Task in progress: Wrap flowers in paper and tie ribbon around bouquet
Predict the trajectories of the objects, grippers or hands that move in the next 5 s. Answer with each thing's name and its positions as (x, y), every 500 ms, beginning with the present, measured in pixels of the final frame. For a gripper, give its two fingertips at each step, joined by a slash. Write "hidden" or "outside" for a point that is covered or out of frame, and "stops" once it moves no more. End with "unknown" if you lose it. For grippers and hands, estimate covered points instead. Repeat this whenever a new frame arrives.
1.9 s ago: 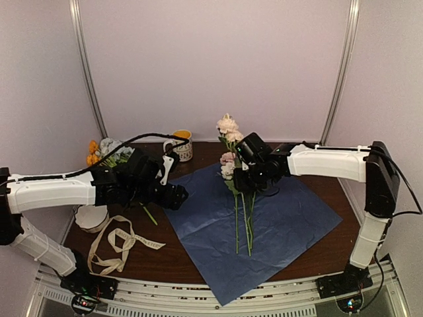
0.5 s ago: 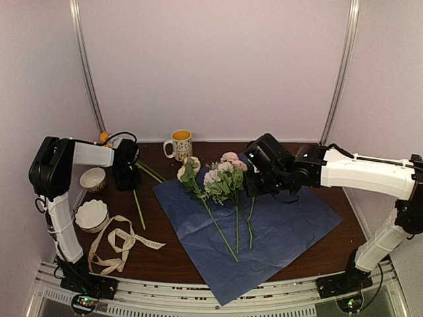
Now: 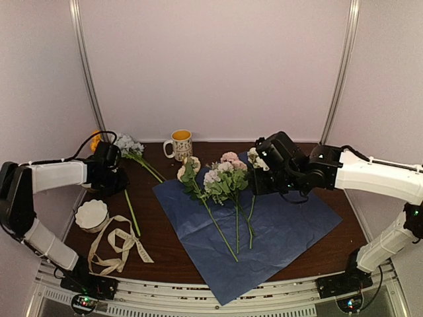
orange flower stem: (115, 174) (151, 96) (201, 101) (218, 112) (249, 148) (251, 190) stops
pale blue flower stem: (135, 152) (135, 152) (135, 152) (135, 152) hidden (135, 152) (135, 152) (135, 154) (135, 167) (134, 171) (134, 174)
white poppy stem: (132, 160) (132, 160) (132, 160) (132, 160) hidden (132, 160) (132, 160) (133, 163) (135, 179) (134, 187) (131, 193)
robot's left gripper: (125, 187)/(125, 186) (155, 144)/(155, 144) (198, 170)/(198, 170) (205, 175)/(205, 175) (171, 163)/(191, 169) (147, 188)/(163, 189) (142, 159)/(159, 156) (149, 174)/(161, 175) (134, 192)/(134, 191) (130, 201)/(140, 199) (129, 186)/(137, 185)
robot's right gripper: (249, 182)/(264, 180) (226, 164)/(235, 160) (203, 136)/(210, 133) (209, 138)/(209, 137) (250, 155)/(251, 156) (253, 181)/(260, 183) (260, 180)/(268, 181) (260, 187)/(268, 187) (260, 183)/(268, 184) (262, 189)/(271, 189) (267, 187)/(276, 188)

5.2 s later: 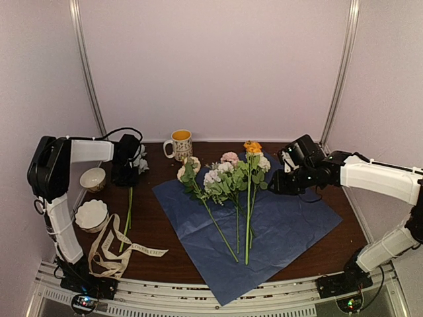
pale blue flower stem: (133, 174) (131, 173) (130, 172) (130, 171) (130, 171) (130, 172) (129, 172) (114, 135) (162, 79) (209, 91) (223, 116)
robot's left gripper: (125, 185)/(132, 185) (123, 188)/(127, 187) (128, 189)/(128, 189) (119, 162)/(119, 162) (141, 129)/(143, 129) (121, 190)/(133, 188) (127, 194)/(128, 194) (117, 163)/(118, 163) (170, 140)/(171, 141) (205, 164)/(206, 165) (190, 157)/(204, 173)
robot's right gripper: (269, 188)/(277, 188) (270, 189)/(278, 189) (273, 187)/(281, 188) (274, 186)/(282, 186) (229, 155)/(234, 151) (229, 168)/(237, 163) (236, 171)/(244, 166) (237, 171)/(245, 166) (214, 151)/(220, 148) (196, 140)/(198, 139) (228, 144)/(228, 144)

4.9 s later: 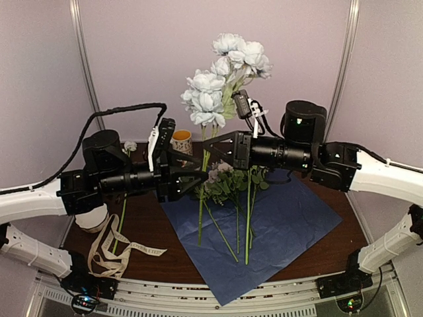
pale blue flower stem: (218, 106) (237, 145) (254, 182) stops
white poppy stem: (126, 189) (126, 189) (126, 189) (127, 190) (128, 187) (110, 119) (140, 93) (187, 100) (228, 136) (243, 170) (241, 179)
robot's left gripper: (201, 161)/(207, 175) (162, 168)/(183, 171) (130, 192)/(150, 189) (123, 197)/(133, 194) (130, 194)/(130, 193) (109, 122)/(109, 122) (138, 117)/(138, 117) (174, 133)/(175, 135) (155, 148)/(176, 148) (152, 193)/(172, 196) (148, 194)/(167, 195)
robot's right gripper: (205, 143)/(206, 142) (245, 169)/(246, 169) (252, 169)/(265, 172) (258, 182)/(271, 183) (260, 179)/(273, 180) (237, 171)/(248, 168) (176, 158)/(187, 148) (178, 150)/(179, 149) (236, 166)/(237, 166) (246, 180)/(258, 181) (278, 192)/(296, 193)

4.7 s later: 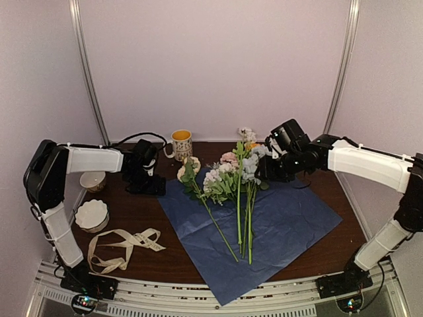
peach flower stem: (201, 194) (201, 194) (200, 195) (197, 201) (197, 202) (199, 199) (198, 200) (197, 201) (198, 200) (205, 195) (206, 195)
robot's left gripper: (145, 193)/(165, 194) (156, 194)/(174, 194) (178, 199)/(179, 198) (175, 206)/(175, 206) (175, 210)/(175, 210) (174, 202)/(174, 202) (173, 207)/(173, 207) (173, 207)/(173, 207) (173, 207)/(173, 207) (173, 207)/(173, 207) (169, 208)/(174, 208)
robot's right gripper: (256, 175)/(269, 176) (282, 200)/(300, 201) (273, 202)/(290, 206) (310, 212)/(326, 223) (306, 226)/(317, 240) (299, 215)/(302, 219) (301, 180)/(315, 184) (196, 212)/(207, 205) (211, 223)/(217, 218) (222, 212)/(229, 210) (221, 203)/(235, 201)

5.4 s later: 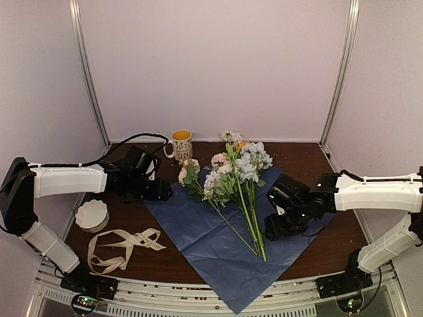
blue wrapping paper: (240, 227) (240, 227) (237, 224) (233, 222) (234, 218) (236, 215) (237, 213) (239, 211) (240, 210) stops
robot's left gripper: (156, 194)/(173, 194) (208, 217)/(216, 240) (224, 260)/(214, 286) (237, 275)/(217, 296) (241, 280)/(219, 298) (298, 247)/(291, 281) (291, 264)/(282, 295) (284, 269)/(277, 300) (286, 269)/(283, 298) (285, 268)/(284, 291) (281, 267)/(281, 290)
robot's right gripper: (266, 234)/(284, 231) (292, 253)/(309, 255) (286, 249)/(289, 250) (278, 239)/(279, 239) (277, 223)/(277, 223) (278, 220)/(279, 221) (281, 220)/(282, 220) (284, 218)/(285, 218) (288, 217)/(289, 217) stops

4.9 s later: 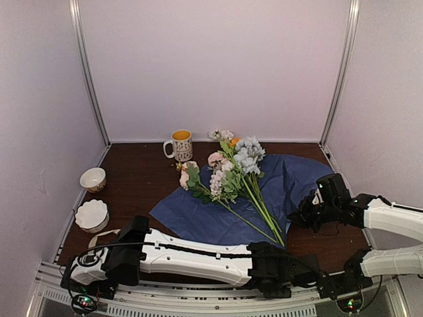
robot's left gripper: (282, 265)/(282, 288) (281, 275)/(280, 297) (281, 284)/(281, 289) (272, 277)/(272, 277) (278, 247)/(278, 247) (261, 210)/(261, 210) (260, 204)/(260, 204) (258, 202)/(258, 202) (244, 190)/(249, 207) (194, 212)/(200, 223) (183, 211)/(190, 222)
robot's right gripper: (289, 217)/(289, 218) (289, 217)/(289, 218) (289, 216)/(289, 216) (296, 211)/(305, 220) (312, 188)/(327, 197) (280, 202)/(291, 206) (273, 212)/(285, 215) (274, 215)/(277, 216) (275, 221)/(275, 221) (272, 222)/(272, 223) (265, 230)/(265, 230)

